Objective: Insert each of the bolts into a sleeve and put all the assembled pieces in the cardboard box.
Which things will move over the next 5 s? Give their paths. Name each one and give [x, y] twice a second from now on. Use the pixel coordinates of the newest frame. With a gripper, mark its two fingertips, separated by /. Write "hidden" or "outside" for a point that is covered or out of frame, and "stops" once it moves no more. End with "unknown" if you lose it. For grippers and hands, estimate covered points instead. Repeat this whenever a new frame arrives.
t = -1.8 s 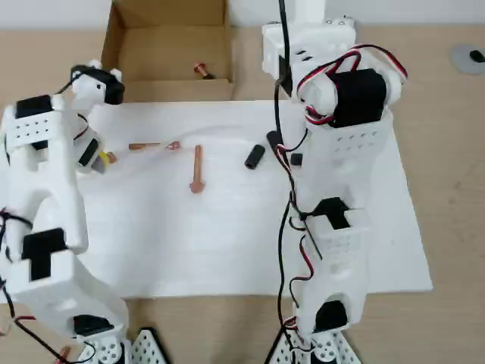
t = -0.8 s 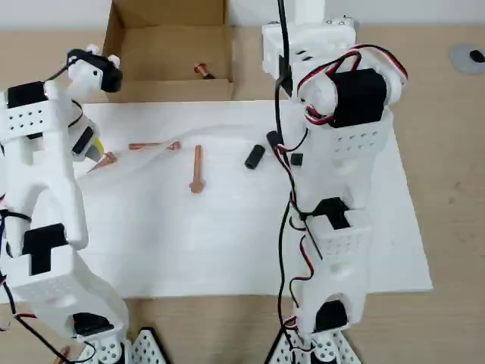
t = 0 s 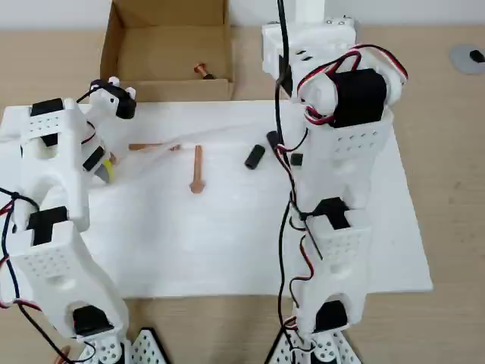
copper bolt: [95, 165] [92, 163] [89, 161] [86, 158] [86, 158] [86, 158] hidden [62, 150] hidden [68, 166] hidden
black sleeve: [255, 156] [255, 156] [255, 156] [255, 156] [255, 156] [255, 156] [255, 156] [255, 156] [255, 156] [255, 156] [242, 156]
left gripper: [95, 157]/[111, 173] [92, 153]/[107, 166] [89, 150]/[104, 159] [86, 146]/[100, 152] [91, 149]/[105, 156] [93, 151]/[105, 157] [100, 152]/[108, 157] [79, 130]/[89, 133] [64, 141]/[75, 144] [64, 155]/[76, 157] [67, 166]/[78, 168]
right gripper: [288, 49]/[308, 47] [288, 49]/[308, 47] [288, 49]/[308, 47] [288, 49]/[308, 47] [288, 49]/[308, 47] [288, 49]/[308, 47] [288, 49]/[308, 47] [268, 47]/[329, 23] [246, 124]/[322, 106] [241, 148]/[326, 143] [239, 151]/[318, 148]

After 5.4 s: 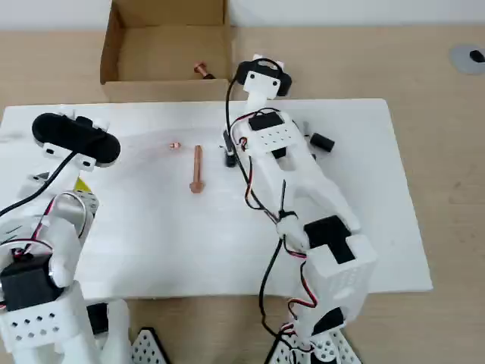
black sleeve: [231, 155] [205, 153] hidden hidden hidden hidden hidden hidden hidden [262, 150] [261, 150]
right gripper: [237, 154]/[311, 152] [226, 154]/[299, 150] [205, 155]/[271, 144] [205, 162]/[264, 151] [205, 164]/[258, 153] [205, 159]/[253, 150] [205, 155]/[249, 147] [217, 144]/[256, 138] [239, 140]/[276, 135] [249, 151]/[280, 144] [249, 151]/[277, 145]

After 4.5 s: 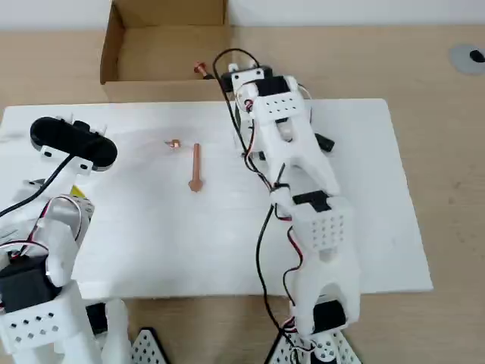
copper bolt: hidden hidden hidden hidden hidden [60, 183] [44, 158] [45, 122] [82, 109] [102, 123] [112, 139]
black sleeve: [262, 150] [261, 150] [260, 150] [258, 150] [256, 152] hidden [194, 55] hidden [161, 170] [165, 169] [172, 168]
left gripper: [65, 182]/[75, 185] [65, 182]/[75, 185] [65, 182]/[75, 185] [65, 182]/[75, 185] [64, 181]/[74, 184] [55, 170]/[66, 172] [36, 146]/[50, 146] [36, 115]/[51, 115] [61, 105]/[78, 98] [77, 120]/[95, 110] [90, 135]/[109, 127]
right gripper: [249, 151]/[280, 144] [249, 151]/[277, 145] [249, 151]/[273, 146] [249, 152]/[269, 146] [247, 142]/[265, 137] [232, 90]/[249, 85] [185, 75]/[201, 65] [175, 153]/[191, 142] [158, 175]/[174, 161] [156, 175]/[173, 160] [162, 173]/[179, 159]

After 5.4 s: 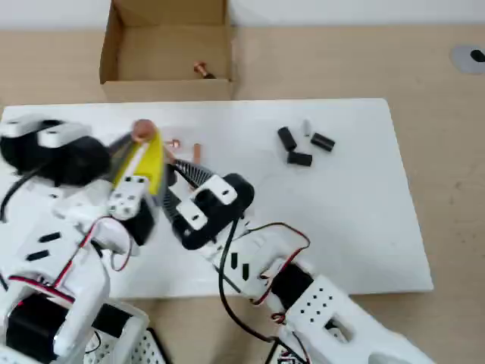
copper bolt: [155, 143] [162, 147] [162, 151] [157, 155] [159, 156] [171, 160] [178, 158] hidden hidden hidden hidden
black sleeve: [170, 174] hidden hidden [168, 176] [168, 176] hidden [181, 164] hidden hidden hidden hidden
left gripper: [136, 134]/[155, 131] [146, 135]/[166, 139] [145, 138]/[167, 144] [138, 143]/[159, 147] [140, 145]/[161, 149] [152, 162]/[171, 166] [142, 174]/[174, 181] [105, 176]/[126, 180] [90, 195]/[101, 198] [100, 189]/[110, 191] [107, 192]/[122, 193]
right gripper: [161, 178]/[177, 162] [162, 179]/[177, 162] [161, 180]/[175, 162] [160, 180]/[171, 162] [160, 180]/[172, 162] [164, 176]/[178, 160] [168, 166]/[187, 151] [178, 105]/[197, 95] [190, 55]/[208, 49] [201, 51]/[219, 47] [202, 64]/[222, 58]

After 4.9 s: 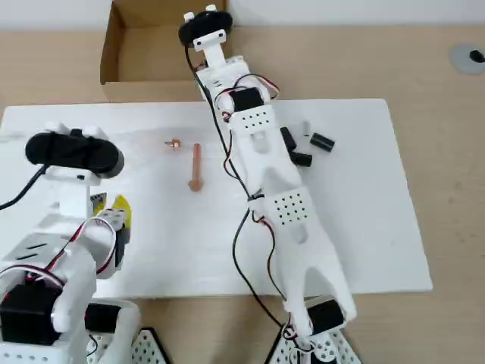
copper bolt: [155, 146] [155, 146] hidden [155, 146] [155, 146] [155, 146] hidden hidden [150, 134] hidden hidden
copper bolt in black sleeve: [205, 74] [195, 78] hidden [192, 79] [192, 79] [192, 79] [192, 79] [192, 79] [192, 79] [192, 79] hidden
left gripper: [105, 193]/[120, 195] [116, 183]/[132, 184] [159, 150]/[171, 161] [149, 142]/[149, 162] [149, 137]/[146, 156] [162, 132]/[159, 149] [166, 135]/[166, 151] [171, 137]/[173, 153] [167, 124]/[170, 134] [167, 127]/[170, 139] [159, 119]/[165, 129]
right gripper: [200, 64]/[221, 58] [211, 62]/[234, 53] [272, 58]/[296, 53] [353, 20]/[408, 20] [404, 28]/[459, 24] [395, 80]/[445, 77] [388, 84]/[434, 82] [380, 87]/[423, 87] [380, 87]/[423, 87] [380, 88]/[423, 88] [374, 91]/[419, 91]

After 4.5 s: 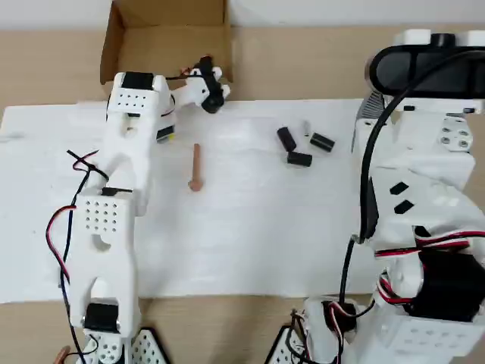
copper bolt: hidden hidden [148, 148] [148, 142] [148, 134] [149, 128] hidden hidden hidden [79, 91] [79, 123]
left gripper: [167, 127]/[170, 139] [159, 119]/[165, 129] [152, 110]/[161, 119] [154, 112]/[162, 121] [158, 116]/[164, 125] [162, 120]/[166, 130] [162, 123]/[168, 132] [163, 124]/[169, 134] [127, 70]/[137, 76] [67, 73]/[80, 73] [68, 112]/[84, 109]
right gripper: [380, 88]/[423, 88] [374, 91]/[419, 91] [368, 95]/[416, 95] [365, 95]/[414, 95] [364, 93]/[412, 93] [362, 93]/[411, 93] [362, 93]/[411, 93] [362, 93]/[411, 93] [349, 106]/[396, 106] [278, 124]/[330, 118] [280, 132]/[330, 126]

